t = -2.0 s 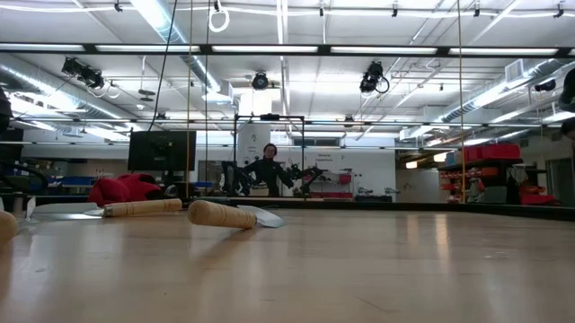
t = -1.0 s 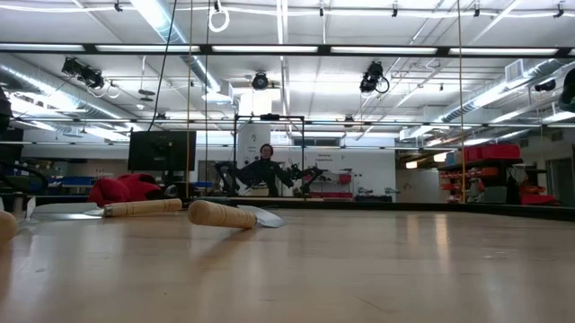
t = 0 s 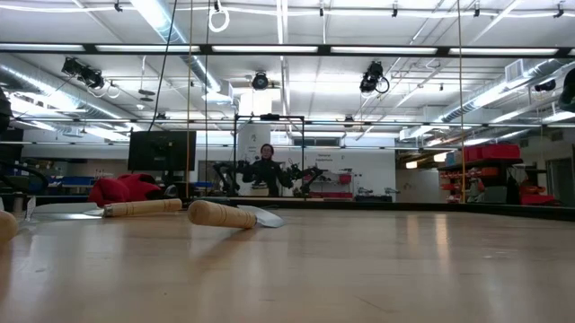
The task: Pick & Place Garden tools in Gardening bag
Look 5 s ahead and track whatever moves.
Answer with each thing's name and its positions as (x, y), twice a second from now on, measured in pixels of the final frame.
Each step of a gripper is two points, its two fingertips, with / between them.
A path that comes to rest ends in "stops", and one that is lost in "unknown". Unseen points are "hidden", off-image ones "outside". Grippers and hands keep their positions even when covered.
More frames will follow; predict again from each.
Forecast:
robot's left gripper: outside outside outside outside outside (251, 23)/(256, 6) (234, 78)/(239, 65) (205, 122)/(209, 113) (157, 145)/(165, 138) (146, 159)/(158, 150) (136, 183)/(147, 179)

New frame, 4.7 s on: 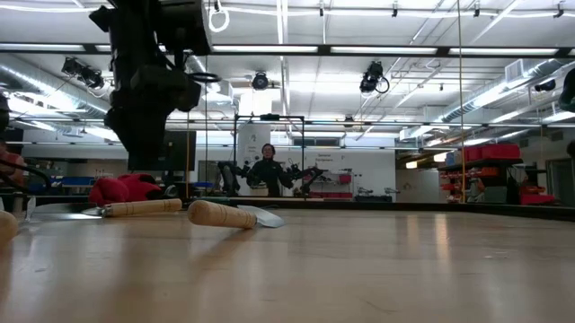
narrow wooden-handled trowel: (108, 209) (108, 209) (108, 209) (108, 209) (108, 209) (108, 209) (109, 209) (110, 209) (114, 205) (139, 181) (184, 141)
robot's left gripper: (143, 169)/(154, 162) (133, 192)/(144, 190) (140, 203)/(151, 204) (142, 203)/(153, 204) (138, 212)/(148, 214) (139, 213)/(146, 214) (140, 213)/(145, 214) (140, 213)/(144, 214) (139, 213)/(142, 213) (157, 191)/(160, 190) (215, 147)/(219, 144)

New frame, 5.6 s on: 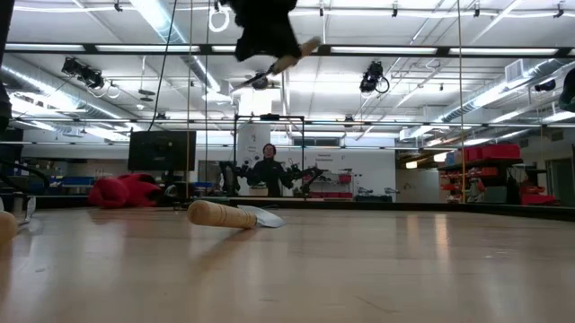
narrow wooden-handled trowel: (276, 66) (328, 7) (331, 5) (335, 3) (335, 2) (336, 2) (337, 3) (338, 3) (338, 3) hidden (390, 2)
robot's left gripper: (297, 58)/(300, 51) outside outside outside outside outside outside outside outside outside outside

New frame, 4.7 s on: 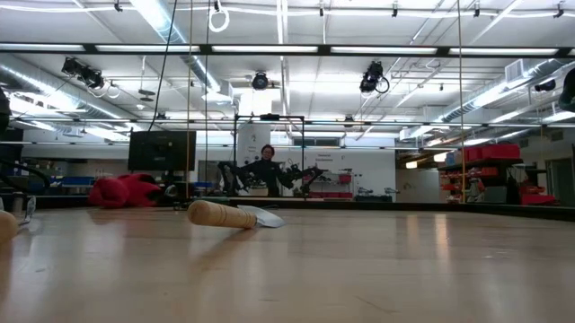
narrow wooden-handled trowel: hidden (390, 2) (418, 4) (440, 3) (458, 3) hidden hidden hidden hidden hidden hidden

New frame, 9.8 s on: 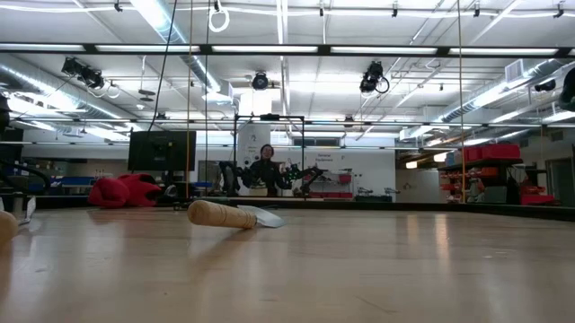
robot's left gripper: outside outside outside outside outside outside outside (280, 0)/outside (278, 40)/(246, 35) (272, 64)/(229, 63) (266, 83)/(198, 87)

